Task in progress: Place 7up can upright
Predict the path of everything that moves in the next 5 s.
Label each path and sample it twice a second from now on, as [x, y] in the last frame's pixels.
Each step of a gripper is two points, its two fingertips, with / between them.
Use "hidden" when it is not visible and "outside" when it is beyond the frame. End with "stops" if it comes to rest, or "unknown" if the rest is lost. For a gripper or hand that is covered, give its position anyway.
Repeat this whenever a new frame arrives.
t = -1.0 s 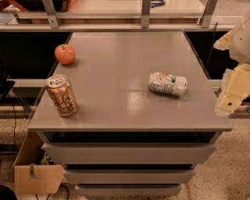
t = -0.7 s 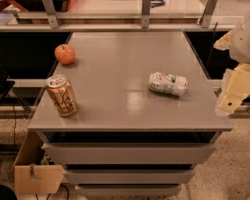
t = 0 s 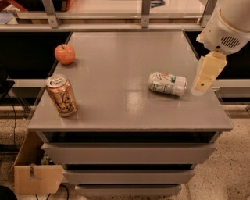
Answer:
white 7up can: [168, 84] [168, 84] [168, 84] [168, 84] [168, 84] [168, 84] [169, 83] [170, 81] [170, 77] [168, 66] [162, 59]
robot gripper with yellow fingers: [196, 93]/[198, 39] [191, 94]/[192, 40] [179, 95]/[176, 42] [167, 97]/[163, 48] [158, 98]/[155, 52] [155, 98]/[155, 59] [156, 94]/[157, 68] [157, 89]/[159, 72] [157, 84]/[160, 67] [157, 71]/[159, 56] [152, 61]/[154, 46]

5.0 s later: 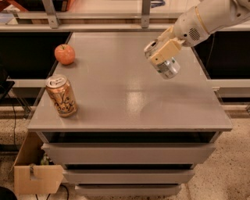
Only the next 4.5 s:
white 7up can: [162, 59] [157, 59] [155, 61] [153, 67] [152, 73] [151, 77] [150, 79] [151, 78] stops
robot gripper with yellow fingers: [152, 61]/[154, 46] [149, 57]/[153, 43] [147, 59]/[153, 45] [146, 64]/[152, 50] [145, 70]/[152, 56] [143, 75]/[150, 61] [142, 77]/[150, 62] [142, 81]/[154, 59] [143, 89]/[164, 53] [151, 87]/[170, 50]

